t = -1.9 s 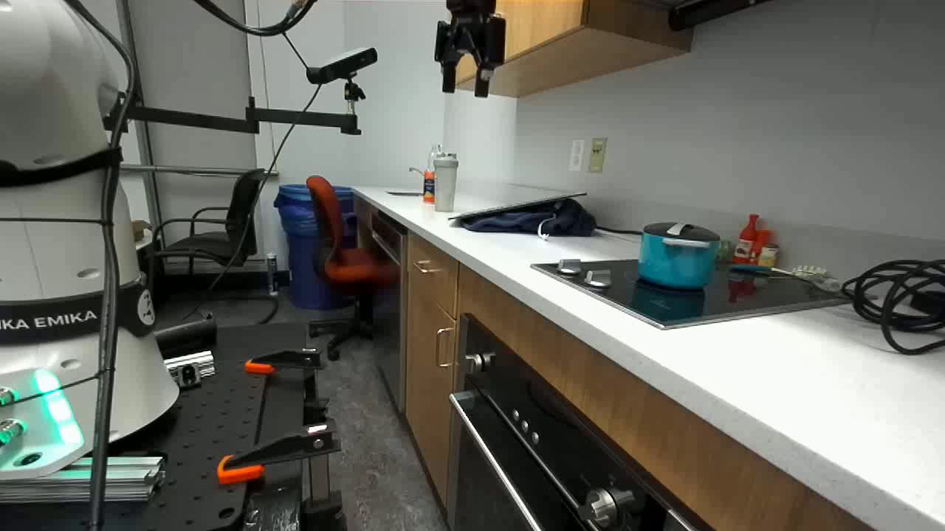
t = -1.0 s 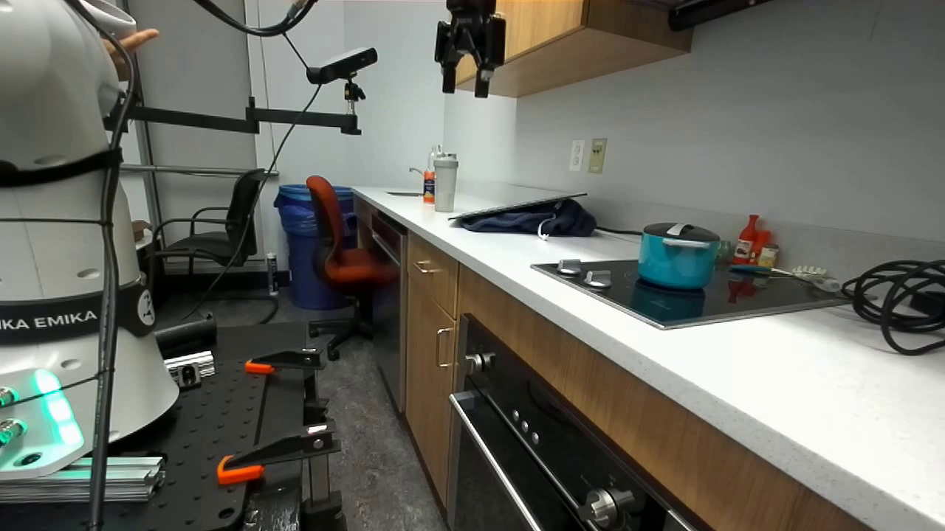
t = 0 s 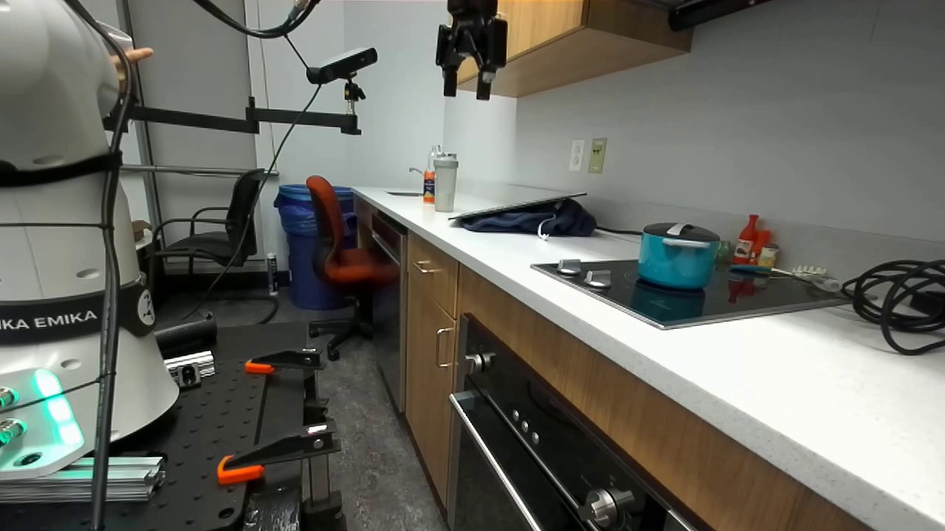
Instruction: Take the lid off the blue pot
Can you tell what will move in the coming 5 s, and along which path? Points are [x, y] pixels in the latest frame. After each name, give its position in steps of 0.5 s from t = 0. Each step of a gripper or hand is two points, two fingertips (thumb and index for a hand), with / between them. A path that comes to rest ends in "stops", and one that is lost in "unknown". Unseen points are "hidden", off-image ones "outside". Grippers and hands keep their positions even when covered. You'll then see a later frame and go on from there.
human hand: [118, 49]/[154, 52] [122, 76]/[151, 83] [125, 104]/[148, 114] [143, 125]/[183, 129] [160, 136]/[205, 138] [181, 135]/[223, 136] [194, 130]/[228, 135] [154, 105]/[188, 105] outside outside outside
gripper: [483, 100]/[452, 97] [487, 116]/[455, 117] [497, 143]/[466, 147] [513, 174]/[484, 178] [545, 197]/[513, 201] [579, 200]/[544, 205] [607, 192]/[570, 199] [632, 184]/[593, 192] [632, 184]/[593, 192] [630, 197]/[590, 204] [641, 208]/[601, 212]

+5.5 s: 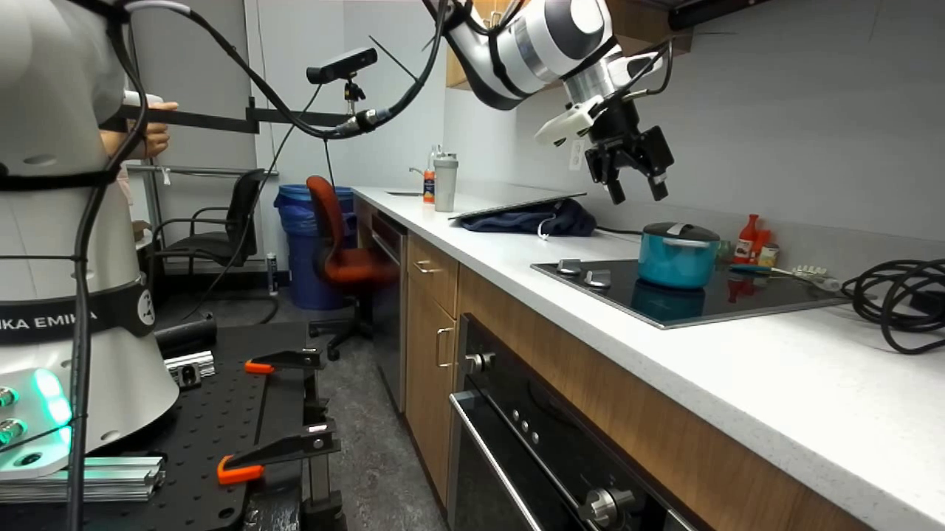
human hand: [143, 106]/[179, 105] [149, 106]/[185, 106] [126, 103]/[152, 106] outside outside outside outside outside outside outside outside
gripper: [660, 198]/[621, 202] [668, 209]/[632, 211] [676, 207]/[643, 209] [679, 207]/[645, 209] [679, 207]/[645, 209] [681, 208]/[647, 210] [689, 212]/[655, 214] [688, 225]/[655, 226] [699, 220]/[666, 221] [694, 224]/[680, 224] [694, 227]/[694, 226]

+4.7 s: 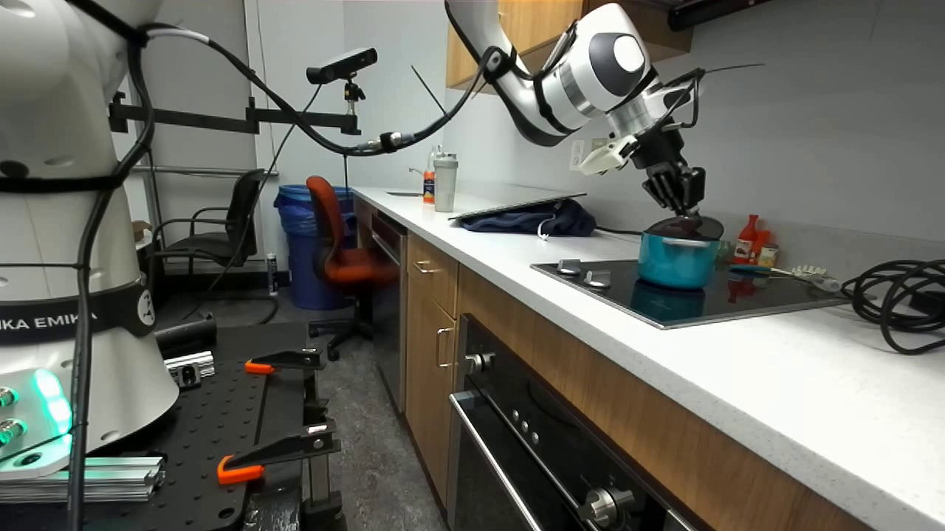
dark round pot lid: [685, 229] [684, 230] [683, 231] [682, 235] [682, 235] [683, 236] [684, 236] [685, 234] [695, 211] [684, 192] [641, 193]
gripper: [696, 226]/[690, 226] [695, 227]/[694, 227] [699, 227]/[691, 227] [705, 226]/[681, 225] [702, 227]/[667, 227] [698, 230]/[669, 232] [688, 231]/[681, 231] [689, 229]/[682, 230] [702, 204]/[695, 205] [691, 183]/[684, 185] [649, 187]/[643, 188]

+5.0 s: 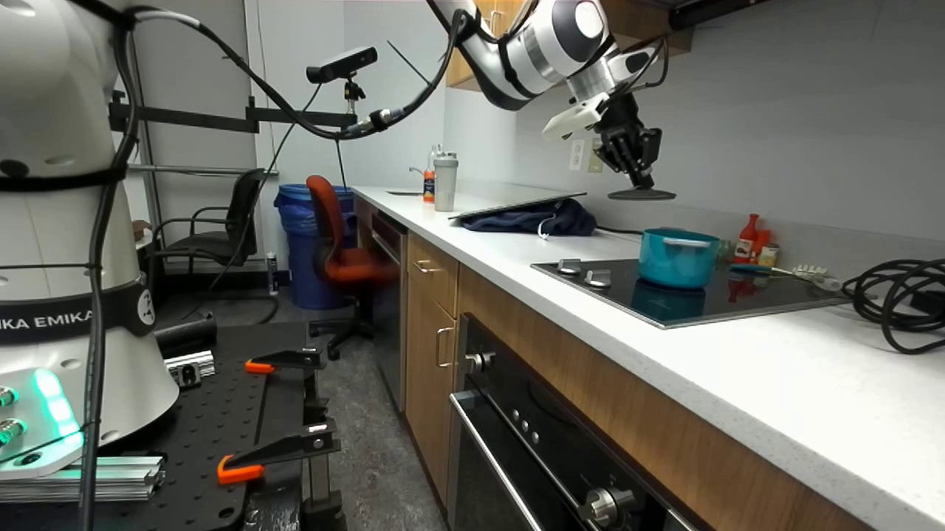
dark round pot lid: [641, 193] [611, 203] [582, 212] [561, 224] [555, 243] [552, 252] stops
gripper: [649, 187]/[643, 188] [611, 195]/[606, 195] [582, 204]/[578, 204] [566, 218]/[562, 218] [564, 225]/[552, 222] [575, 221]/[548, 216] [583, 220]/[554, 215] [576, 223]/[547, 219] [566, 222]/[536, 219] [543, 223]/[515, 220] [520, 209]/[494, 208]

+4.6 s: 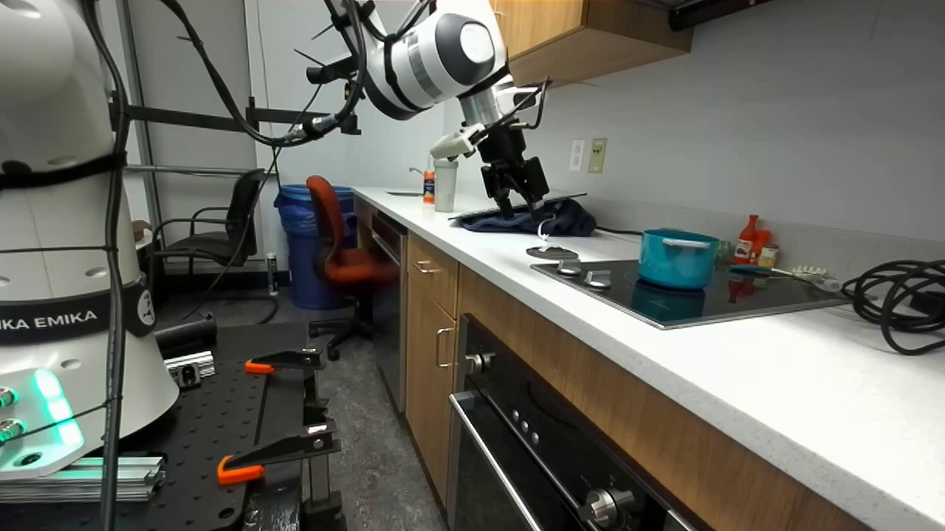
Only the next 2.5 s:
gripper: [538, 221]/[510, 218] [518, 203]/[492, 204] [503, 165]/[480, 173] [477, 128]/[458, 143] [484, 99]/[466, 120] [498, 93]/[480, 118]

